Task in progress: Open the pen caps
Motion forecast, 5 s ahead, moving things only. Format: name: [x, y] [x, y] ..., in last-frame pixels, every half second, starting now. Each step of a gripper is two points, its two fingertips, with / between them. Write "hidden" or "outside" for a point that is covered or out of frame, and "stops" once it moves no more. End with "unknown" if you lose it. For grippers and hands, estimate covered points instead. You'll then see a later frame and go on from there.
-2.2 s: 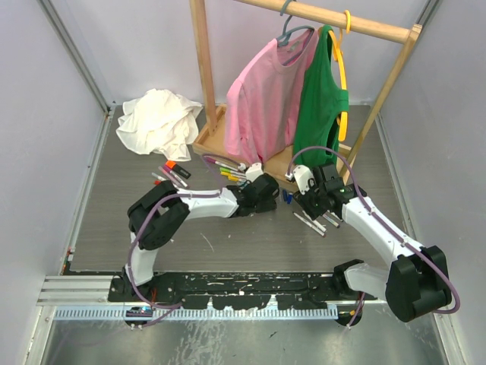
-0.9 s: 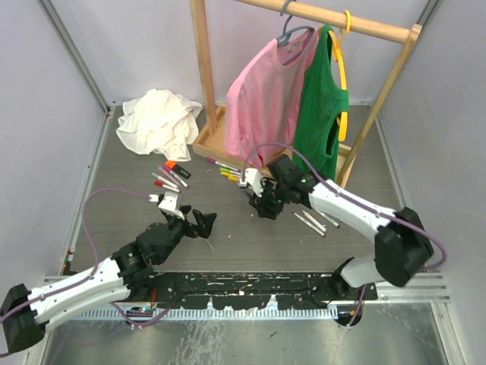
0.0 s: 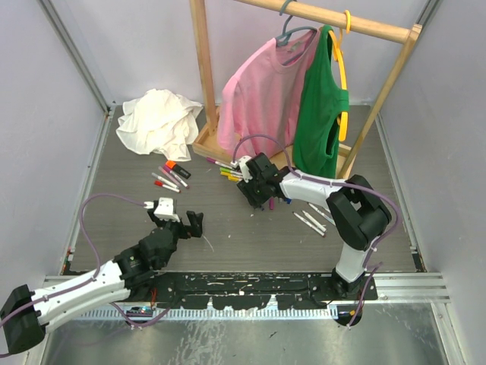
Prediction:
thin dark purple pen: [254, 200] [252, 198] [251, 198] [251, 195] [251, 196] [252, 201] [253, 202] [253, 202] [254, 200] [262, 202] [276, 211]
translucent purple pen cap: hidden [240, 186] [239, 186] [234, 184] [234, 185] [235, 189] hidden hidden hidden [233, 189] [218, 192]
robot's left gripper: [176, 210]/[202, 213] [175, 208]/[201, 210] [175, 208]/[200, 210] [192, 205]/[211, 211] [214, 198]/[226, 213] [231, 183]/[242, 196] [239, 186]/[240, 187] [242, 186]/[243, 187] [242, 183]/[243, 184] [196, 122]/[197, 122] [185, 152]/[186, 152]
robot's right gripper: [251, 203]/[259, 195] [253, 203]/[258, 199] [254, 201]/[255, 200] [252, 200]/[253, 199] [256, 198]/[256, 196] [257, 207]/[257, 205] [256, 207]/[256, 205] [256, 213]/[255, 203] [248, 209]/[248, 207] [245, 216]/[244, 214] [266, 220]/[266, 217]

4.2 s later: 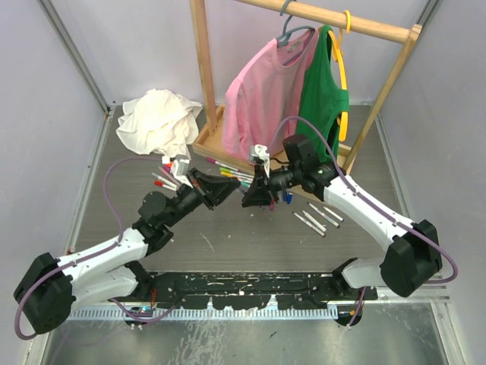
thin dark purple pen: [254, 198] [269, 206] [283, 215] [297, 223] [300, 226] stops
translucent purple pen cap: [240, 188] [226, 190] [212, 193] [198, 195] [200, 199] [206, 203] [225, 211] [244, 212] [256, 210] [262, 209] [266, 207]
robot's left gripper: [236, 176]/[237, 177] [186, 123]/[186, 123] [192, 172]/[192, 172] [195, 189]/[196, 188] [198, 192]/[198, 192] [201, 194]/[202, 194] [224, 202]/[225, 202] [245, 205]/[246, 205] [257, 205]/[258, 204] [262, 206]/[264, 205] [262, 206]/[267, 204]
robot's right gripper: [243, 205]/[243, 203] [250, 217]/[250, 215] [278, 227]/[279, 225] [294, 231]/[295, 229] [300, 231]/[301, 229] [300, 231]/[303, 226] [301, 229]/[302, 227] [302, 229]/[304, 225] [300, 225]/[304, 219] stops

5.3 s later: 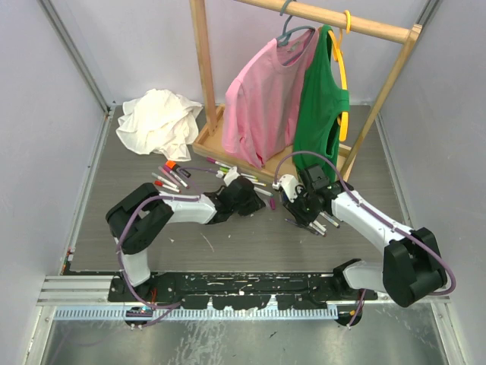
white marker with teal end: [257, 189] [257, 189] [257, 189] [257, 190] [257, 190] [257, 189] [257, 184] [256, 187] [255, 196] [254, 204] [254, 206]
teal marker cap: hidden [245, 184] [245, 184] [245, 184] [245, 184] [244, 182] [244, 178] [243, 181] [241, 190] [240, 197] hidden
white marker with yellow end: [248, 182] [248, 182] [248, 182] [248, 181] [247, 181] [247, 181] [246, 184] [245, 187] [243, 190] stops
yellow marker cap: hidden [233, 179] [233, 179] [233, 178] [233, 177] [233, 177] [232, 178] [231, 181] [230, 185] stops
robot's left gripper: [259, 206]/[264, 204] [237, 203]/[249, 201] [195, 199]/[220, 204] [188, 203]/[214, 209] [188, 203]/[214, 210] [188, 203]/[214, 210] [188, 203]/[214, 210] [188, 203]/[214, 210] [200, 206]/[219, 213] [223, 196]/[234, 205] [237, 188]/[244, 195]
robot's right gripper: [298, 222]/[302, 216] [285, 208]/[290, 199] [261, 193]/[266, 180] [259, 191]/[265, 184] [259, 193]/[262, 189] [258, 192]/[260, 190] [260, 189]/[261, 186] [257, 187]/[259, 184] [257, 201]/[257, 198] [257, 206]/[257, 202] [256, 209]/[256, 205]

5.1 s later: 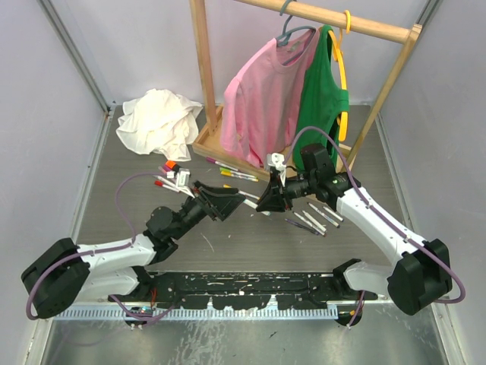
white marker with teal end: [254, 206] [254, 206] [255, 206] [257, 206] [258, 205] [269, 212] [282, 220] [296, 228] [300, 230] stops
teal marker cap: hidden hidden hidden hidden [216, 164] [213, 174] [209, 186] [205, 198] [209, 206] [212, 208] [215, 210]
robot's left gripper: [238, 189]/[244, 195] [241, 192]/[244, 194] [244, 192]/[245, 192] [248, 193]/[248, 193] [240, 185]/[241, 185] [188, 141]/[189, 141] [195, 181]/[195, 181] [200, 193]/[200, 193] [209, 201]/[209, 201] [211, 203]/[212, 203] [212, 203]/[213, 203]
robot's right gripper: [256, 208]/[256, 205] [256, 209]/[256, 206] [256, 212]/[256, 204] [251, 215]/[252, 206] [248, 206]/[249, 203] [256, 216]/[256, 213] [277, 224]/[277, 221] [293, 235]/[294, 232] stops

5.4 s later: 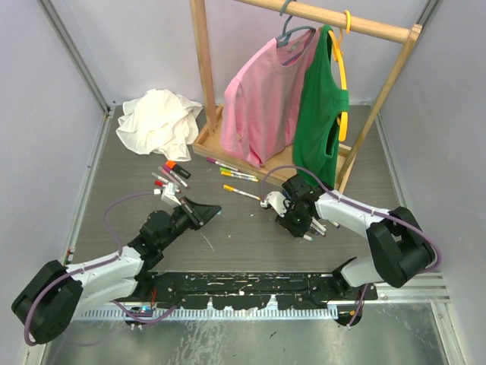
teal marker cap: [219, 213] [238, 214] [254, 215] [261, 215] [263, 209] stops
white marker with yellow end: [242, 192] [242, 192] [242, 192] [242, 192] [242, 192] [242, 192] [242, 192] [242, 192] [242, 192] [240, 194] [235, 200]
yellow marker cap: [229, 188] hidden hidden hidden hidden hidden [229, 188] [229, 188] [229, 188] [226, 188] [220, 195]
robot's left gripper: [218, 207]/[219, 207] [237, 206]/[238, 205] [255, 209]/[256, 208] [259, 212]/[260, 211] [259, 212]/[264, 209] [249, 210]/[256, 206] [206, 210]/[228, 208] [188, 207]/[214, 210] [191, 207]/[217, 212] [191, 206]/[217, 210] [194, 212]/[216, 218]
robot's right gripper: [295, 235]/[297, 230] [293, 230]/[296, 221] [297, 221]/[303, 211] [298, 219]/[304, 209] [298, 219]/[304, 209] [294, 220]/[300, 210] [270, 202]/[274, 192] [248, 196]/[251, 186] [246, 198]/[251, 191] [243, 198]/[244, 196] [238, 204]/[239, 202]

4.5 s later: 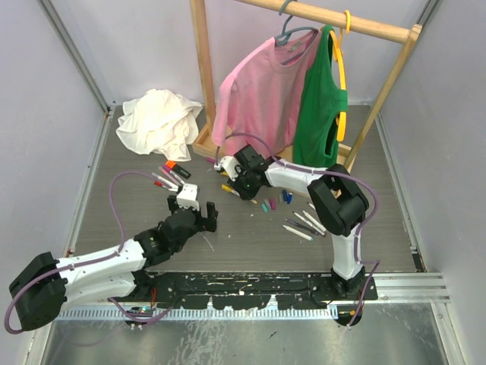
white marker with yellow end: [240, 195] [235, 201] [254, 201] [261, 202] [262, 202] [262, 203] [261, 203] [259, 202] [276, 219] [294, 237] [294, 241]
yellow marker cap: [226, 188] [220, 195] [239, 193] [246, 192] [246, 192] [247, 193] [244, 190] [222, 175] [197, 171] [208, 198] [218, 206]
robot's left gripper: [191, 206]/[217, 211] [195, 212]/[215, 218] [199, 203]/[210, 216] [235, 188]/[246, 195] [244, 186]/[248, 188] [248, 186]/[249, 187] [251, 188]/[252, 189] [204, 151]/[205, 151] [196, 172]/[197, 172] [209, 193]/[210, 193] [218, 201]/[219, 200]
robot's right gripper: [243, 198]/[244, 196] [238, 204]/[239, 202] [259, 206]/[259, 203] [263, 205]/[264, 202] [263, 204]/[263, 201] [262, 206]/[263, 203] [256, 212]/[257, 203] [253, 210]/[253, 208] [281, 228]/[281, 226] [294, 242]/[295, 240] [294, 244]/[295, 239]

